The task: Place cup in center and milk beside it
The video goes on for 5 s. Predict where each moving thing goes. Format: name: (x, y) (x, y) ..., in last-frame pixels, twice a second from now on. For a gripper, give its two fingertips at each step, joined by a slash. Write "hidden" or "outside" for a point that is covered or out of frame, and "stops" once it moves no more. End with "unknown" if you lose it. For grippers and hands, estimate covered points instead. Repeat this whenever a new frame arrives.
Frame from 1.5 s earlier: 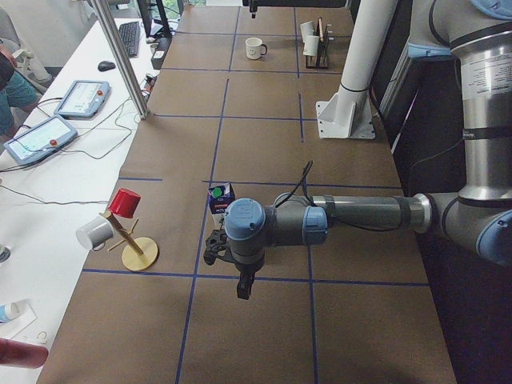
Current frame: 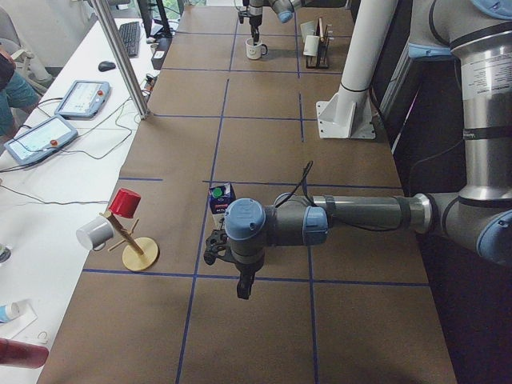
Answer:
white mug with dark handle: (255, 49) (250, 50) (244, 59) (238, 80) (232, 100) (232, 103) (232, 105) stops
left gripper: (243, 298)/(244, 293) (243, 298)/(244, 292) (242, 297)/(243, 292) (242, 297)/(243, 291) (242, 296)/(242, 290) (241, 295)/(241, 290) (240, 295)/(241, 289) (232, 290)/(233, 285) (213, 276)/(216, 271) (205, 252)/(208, 247) (209, 228)/(211, 221)
right gripper: (256, 45)/(256, 42) (249, 46)/(249, 43) (242, 54)/(242, 51) (236, 75)/(236, 72) (231, 93)/(231, 90) (224, 81)/(225, 78) (218, 69)/(219, 66) (218, 51)/(219, 48) (226, 26)/(226, 23) outside outside

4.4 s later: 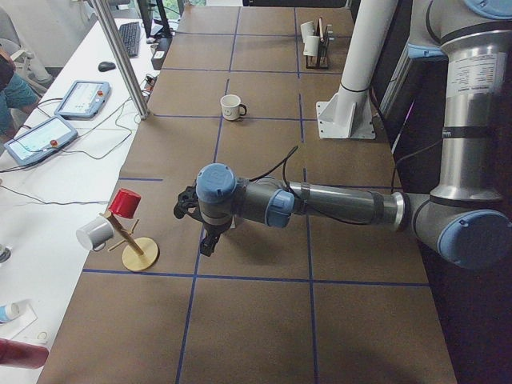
blue and white milk carton: (222, 206) (222, 206) (222, 206) (222, 204) (221, 202) (224, 164) (228, 119) (230, 112) stops
left gripper: (205, 255)/(208, 250) (208, 230)/(211, 224) (212, 206)/(214, 198) (215, 196)/(216, 189) (217, 192)/(218, 186) (221, 153)/(221, 148) (225, 106)/(225, 102) (227, 99)/(227, 95) (229, 97)/(229, 93) (223, 101)/(224, 98) (207, 115)/(210, 116)

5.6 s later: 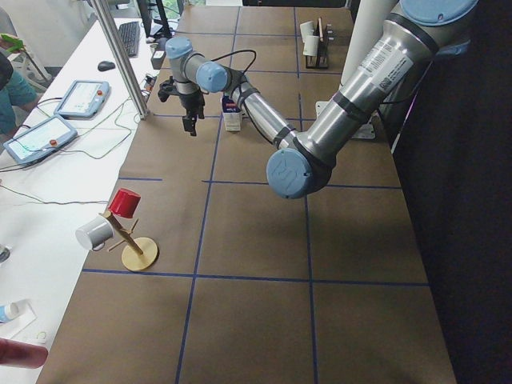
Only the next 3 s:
left gripper: (189, 131)/(194, 135) (204, 189)/(207, 190) (219, 247)/(221, 245) (230, 292)/(232, 287) (230, 291)/(232, 286) stops

